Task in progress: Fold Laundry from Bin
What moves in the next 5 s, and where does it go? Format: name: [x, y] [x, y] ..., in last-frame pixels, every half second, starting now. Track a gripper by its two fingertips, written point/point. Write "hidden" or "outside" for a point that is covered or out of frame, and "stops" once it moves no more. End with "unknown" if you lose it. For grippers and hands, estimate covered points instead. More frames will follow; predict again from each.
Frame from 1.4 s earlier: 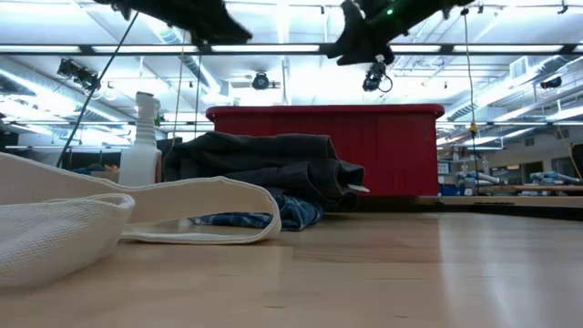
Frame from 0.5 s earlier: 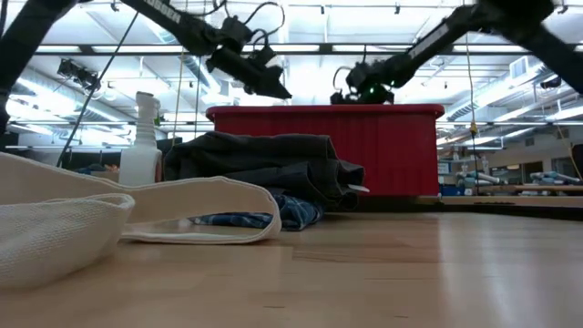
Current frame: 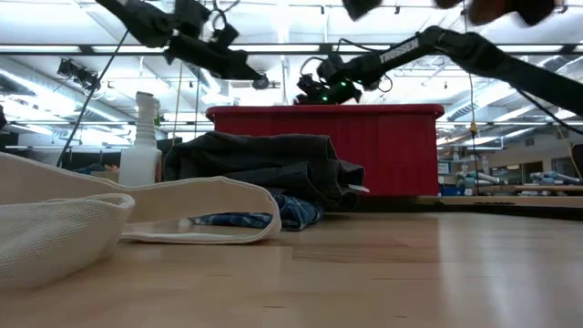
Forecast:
black garment: hidden hidden hidden [289, 138] [301, 106] [315, 71] [386, 76] [423, 127] [436, 183] [442, 199] [442, 199]
robot's left gripper: [255, 78]/[261, 78] [234, 74]/[240, 73] [231, 81]/[238, 80] [227, 58]/[233, 55] [223, 16]/[227, 7] outside outside outside [216, 53]/[187, 38] [233, 107]/[209, 101] [296, 134]/[278, 145]
robot's right gripper: [280, 120]/[286, 122] [267, 135]/[274, 132] [266, 130]/[267, 130] [276, 46]/[277, 46] outside outside outside outside outside/[388, 6] [364, 22]/[366, 46] [355, 54]/[371, 56]

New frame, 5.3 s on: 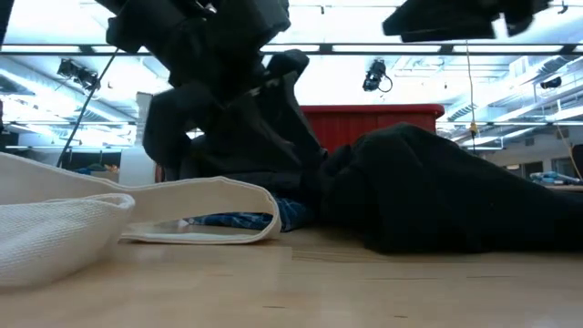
black garment: [442, 199] [439, 197] [434, 184] [429, 165] [425, 145] [418, 140] [410, 139] [402, 137] [401, 147] [400, 155] [392, 162]
robot's left gripper: [319, 149]/[301, 168] [359, 134]/[345, 159] [361, 176]/[344, 205] [368, 172]/[366, 175] [346, 2]/[346, 3] outside outside outside outside/[253, 1] [233, 56]/[233, 57] [229, 76]/[230, 77]
robot's right gripper: [385, 35]/[402, 41] [406, 71]/[422, 81] [406, 72]/[421, 82] [409, 64]/[423, 75] outside outside [321, 38]/[339, 31] [340, 43]/[362, 33] [313, 91]/[328, 84] [289, 48]/[304, 44] [297, 121]/[312, 114]

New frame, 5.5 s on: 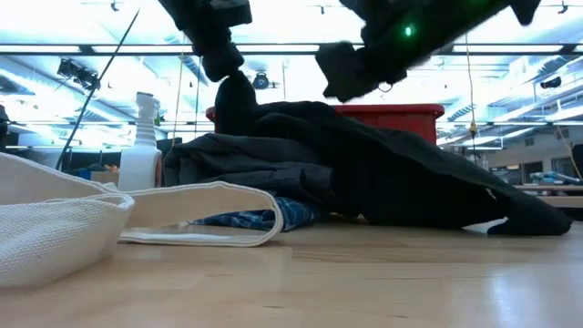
black garment: [373, 164] [373, 164] [373, 164] [355, 109] [360, 27] [343, 89] [327, 152] [323, 163] [323, 160] [353, 138] [374, 139]
robot's left gripper: [241, 76]/[242, 77] [240, 79]/[241, 80] [237, 80]/[237, 81] [233, 8]/[234, 9] outside outside outside outside outside outside [184, 36]/[162, 32]
robot's right gripper: [326, 93]/[342, 85] [289, 105]/[304, 94] [302, 119]/[310, 110] [322, 5]/[324, 4] outside outside outside outside [295, 46]/[303, 48] outside outside

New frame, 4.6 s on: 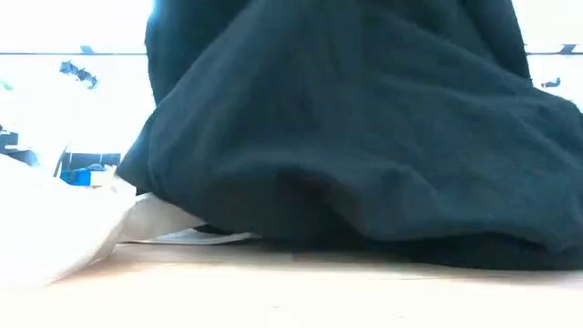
black garment: [360, 132] [378, 141] [396, 178] [396, 178] [394, 176] [392, 173] [384, 155] [385, 154] [387, 159] [387, 159] [381, 144]
robot's left gripper: outside [187, 51]/[161, 48] [201, 88]/[160, 83] [218, 132]/[165, 156] [191, 135]/[145, 169] [187, 156]/[152, 183] [175, 92]/[172, 93] [153, 107]/[149, 108] [168, 106]/[145, 107] [158, 100]/[149, 101] [182, 34]/[182, 34]
robot's right gripper: outside [545, 0]/[543, 1] [552, 5]/[551, 6] [535, 7]/[534, 9] [526, 8]/[525, 9] [522, 7]/[521, 8] [524, 6]/[523, 8] [521, 6]/[520, 7] [519, 6]/[518, 7] [517, 6]/[516, 7] outside

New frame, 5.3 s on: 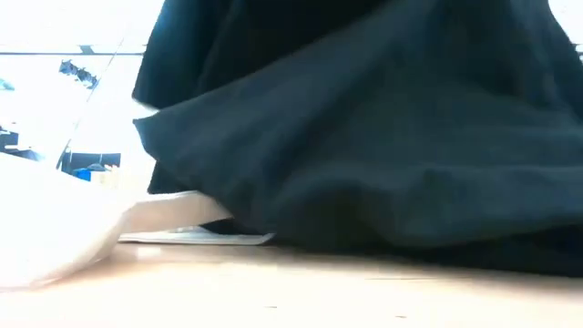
black garment: [373, 128] [401, 96] [348, 70] [302, 51] [295, 57] [309, 70] [304, 77] [188, 53] [70, 8] [167, 21] [137, 100]

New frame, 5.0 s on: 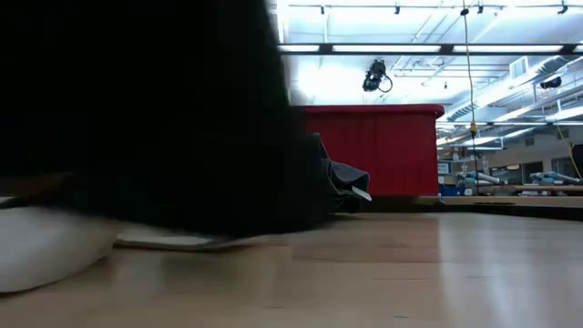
black garment: [137, 100] [141, 96] [150, 100] [150, 100] [148, 100] [182, 96] [202, 148] [254, 184] [328, 210] stops
robot's left gripper: outside outside outside outside outside outside outside outside [363, 24]/[363, 21] outside [208, 101]/[160, 78]
robot's right gripper: outside outside [326, 81]/[330, 85] [352, 142]/[355, 151] [308, 203]/[313, 200] [373, 81]/[374, 81] [383, 69]/[384, 68] [418, 101]/[423, 96] [439, 117]/[445, 112] [424, 80]/[433, 82] [417, 80]/[425, 82]

